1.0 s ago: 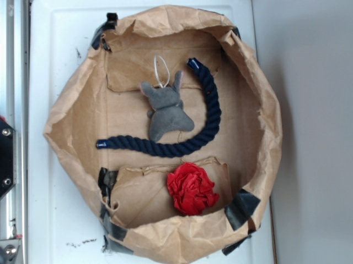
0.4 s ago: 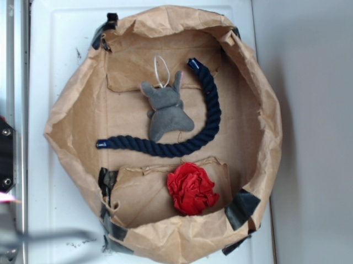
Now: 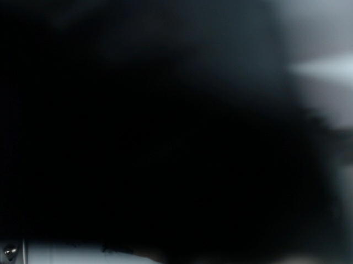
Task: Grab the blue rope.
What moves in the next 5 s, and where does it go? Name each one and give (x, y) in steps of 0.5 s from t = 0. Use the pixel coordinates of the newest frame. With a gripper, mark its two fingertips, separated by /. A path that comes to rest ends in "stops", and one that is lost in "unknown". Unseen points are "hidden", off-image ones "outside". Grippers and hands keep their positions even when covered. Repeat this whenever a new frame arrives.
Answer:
red crumpled paper ball: hidden (191, 188) (191, 188) (191, 188) (191, 188) (191, 188) (191, 188) (191, 188) (188, 188) (184, 188) (185, 190)
black robot gripper: outside (218, 71)/(215, 193) (204, 96)/(199, 182) (219, 112)/(213, 184) (197, 110)/(194, 179) (248, 85)/(251, 154) (234, 82)/(237, 151) (221, 82)/(223, 153) (188, 88)/(194, 154) (188, 85)/(196, 148) (204, 82)/(212, 142)

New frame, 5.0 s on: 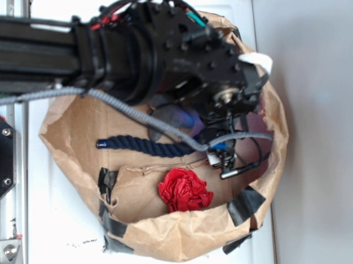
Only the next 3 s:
dark blue rope: (182, 125) (182, 125) (183, 124) (182, 123) (181, 120) (177, 122) (168, 127)
black robot gripper: (204, 82)/(212, 142) (211, 83)/(219, 138) (215, 87)/(222, 137) (213, 95)/(217, 134) (211, 106)/(213, 123) (204, 111)/(206, 126) (194, 117)/(199, 132)

